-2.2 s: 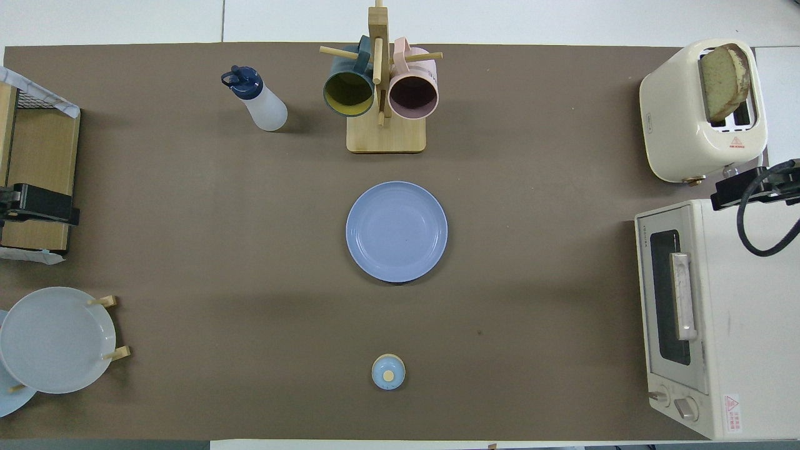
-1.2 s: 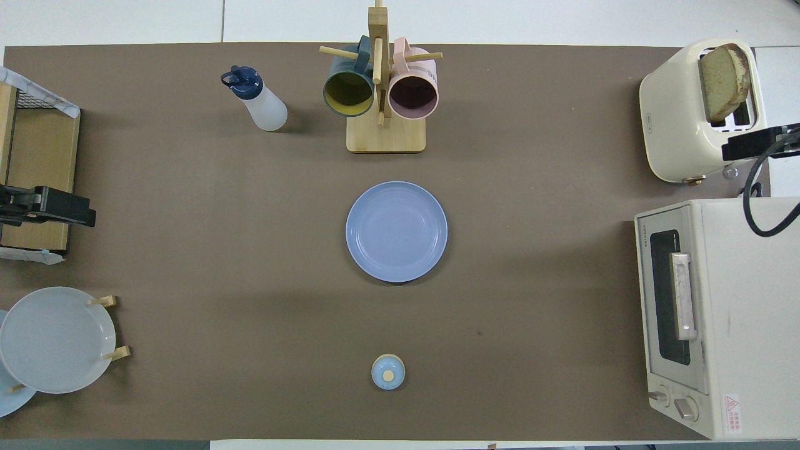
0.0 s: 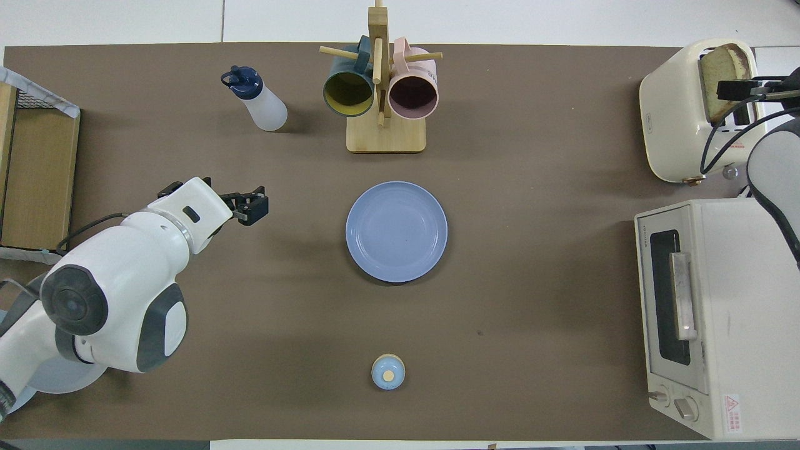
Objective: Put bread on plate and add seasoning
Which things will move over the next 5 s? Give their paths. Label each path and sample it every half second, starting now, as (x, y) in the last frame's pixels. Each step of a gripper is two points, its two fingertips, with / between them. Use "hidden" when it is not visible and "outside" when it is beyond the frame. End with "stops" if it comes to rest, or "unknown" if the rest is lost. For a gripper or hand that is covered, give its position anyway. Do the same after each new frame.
slice of bread: (722, 85) (727, 84) (732, 82) (747, 111) (639, 126) (530, 175) (446, 203) (402, 224) (405, 232) (414, 227) (416, 228)
robot's left gripper: (258, 188)/(209, 181) (283, 176)/(238, 168) (285, 173)/(242, 169) (297, 148)/(254, 148) (291, 124)/(246, 125) (285, 111)/(240, 112) (291, 111)/(247, 112) (287, 107)/(243, 108) (287, 107)/(243, 109) (282, 106)/(239, 110) (283, 102)/(240, 106)
robot's right gripper: (782, 83)/(723, 86) (762, 78)/(725, 79) (757, 74)/(750, 76) (772, 88)/(767, 90) (652, 102)/(648, 105) (540, 164)/(535, 166) (448, 196)/(444, 195) (405, 227)/(402, 226) (421, 234)/(418, 234) (435, 225)/(431, 224) (440, 229)/(424, 226)

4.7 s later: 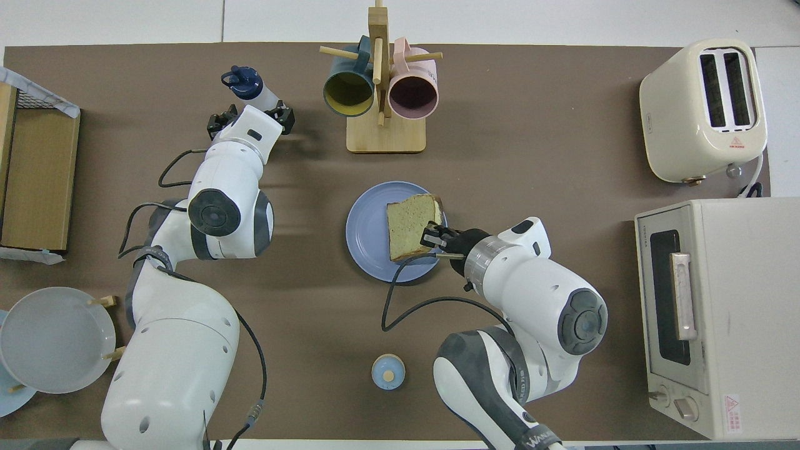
seasoning bottle with blue cap: (258, 100) (258, 100) (256, 91) (264, 90) (260, 162) (287, 250) (292, 268) (295, 280) stops
robot's left gripper: (279, 102)/(236, 106) (281, 100)/(245, 103) (272, 90)/(248, 92) (276, 100)/(253, 94) (266, 186)/(250, 166) (281, 270)/(277, 244) (284, 295)/(282, 267) stops
robot's right gripper: (433, 227)/(430, 226) (446, 230)/(415, 224) (454, 220)/(411, 209) (475, 217)/(425, 210) (457, 222)/(404, 207) (405, 246)/(358, 227) (367, 261)/(335, 250) (339, 266)/(313, 258) (341, 262)/(317, 255) (333, 262)/(316, 257) (329, 258)/(323, 257)

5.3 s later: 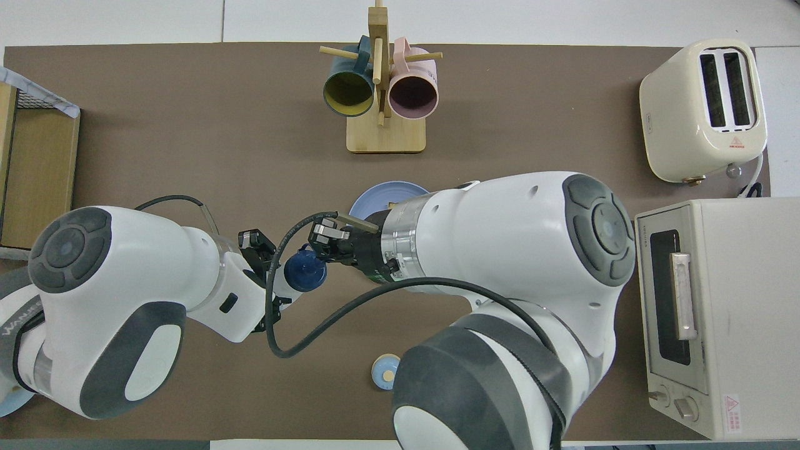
seasoning bottle with blue cap: (291, 279) (293, 279) (294, 280) (290, 271) (289, 245) (300, 219) (311, 210) (318, 209) (324, 205) (325, 204) (318, 185)
robot's left gripper: (284, 298)/(282, 270) (284, 297)/(282, 269) (285, 299)/(283, 271) (272, 291)/(270, 263) (272, 262)/(271, 234) (290, 231)/(291, 204) (301, 214)/(308, 188) (309, 220)/(319, 196) (307, 209)/(319, 184) (308, 206)/(322, 182) (300, 188)/(315, 164)
robot's right gripper: (327, 252)/(325, 251) (332, 247)/(330, 246) (343, 235)/(340, 234) (448, 214)/(406, 195) (657, 202)/(595, 192) (757, 215)/(689, 212) (764, 214)/(696, 212) stops

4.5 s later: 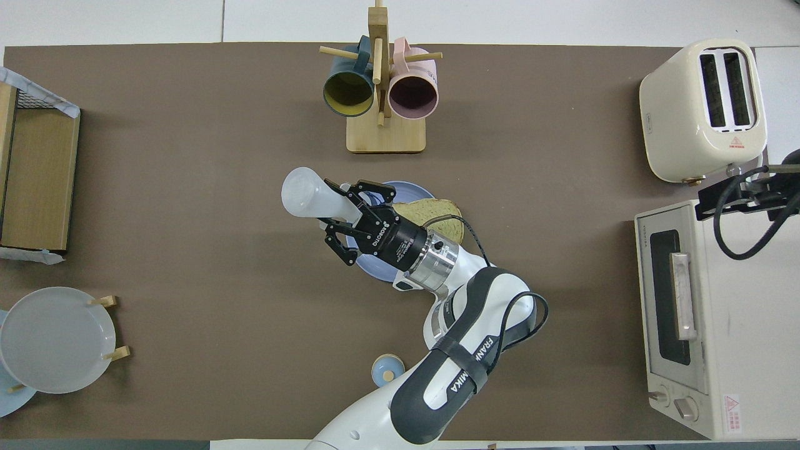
seasoning bottle with blue cap: (325, 204) (318, 185) (354, 214) (315, 180) (332, 195) (344, 206) (313, 196) (269, 190) (243, 151) (231, 118) (229, 117)
robot's left gripper: (307, 206)/(321, 181) (300, 187)/(314, 163) (337, 214)/(354, 192) (296, 181)/(310, 157) (337, 211)/(353, 189) (321, 202)/(336, 179) (298, 202)/(309, 179) (252, 203)/(253, 175) (214, 175)/(194, 149) (235, 130)/(207, 118) (249, 125)/(224, 119)

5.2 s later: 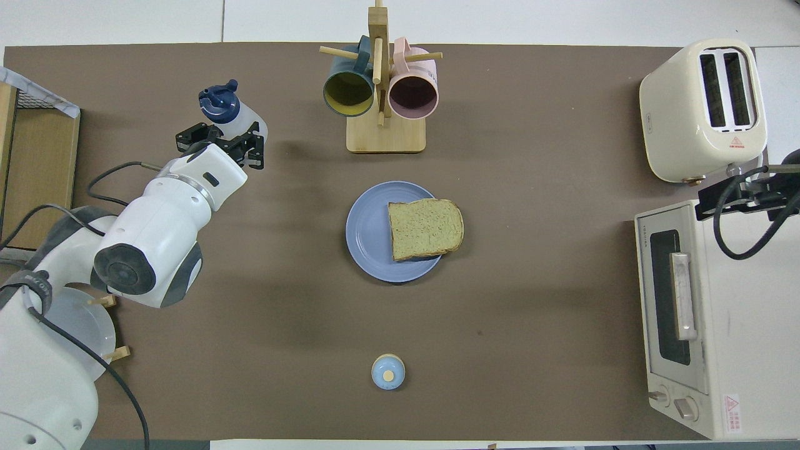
seasoning bottle with blue cap: (234, 119) (245, 118) (256, 117) stops
robot's left gripper: (254, 123)/(229, 118) (270, 121)/(248, 116) (271, 119)/(252, 114) (275, 125)/(241, 117) (274, 128)/(231, 118) (273, 135)/(230, 126) (270, 161)/(225, 152) (268, 189)/(216, 177) (238, 200)/(176, 191) (172, 198)/(101, 188) (73, 209)/outside

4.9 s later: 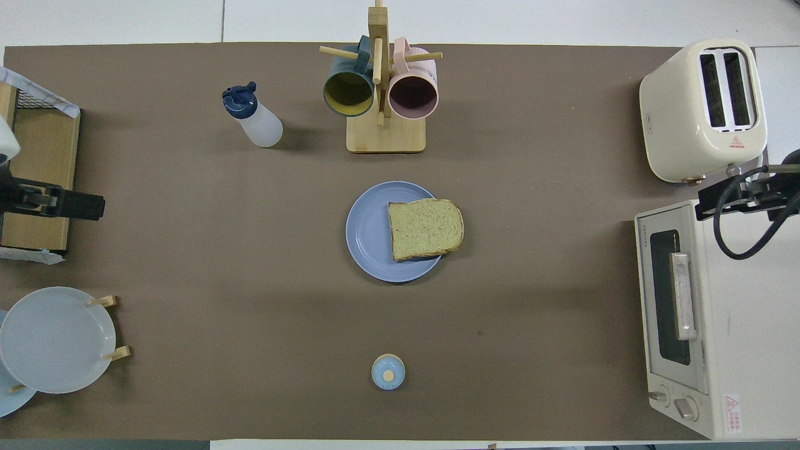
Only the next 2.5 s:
robot's left gripper: (95, 206)/(20, 195) (50, 216)/outside (38, 209)/outside (49, 218)/outside (55, 212)/outside (61, 209)/outside

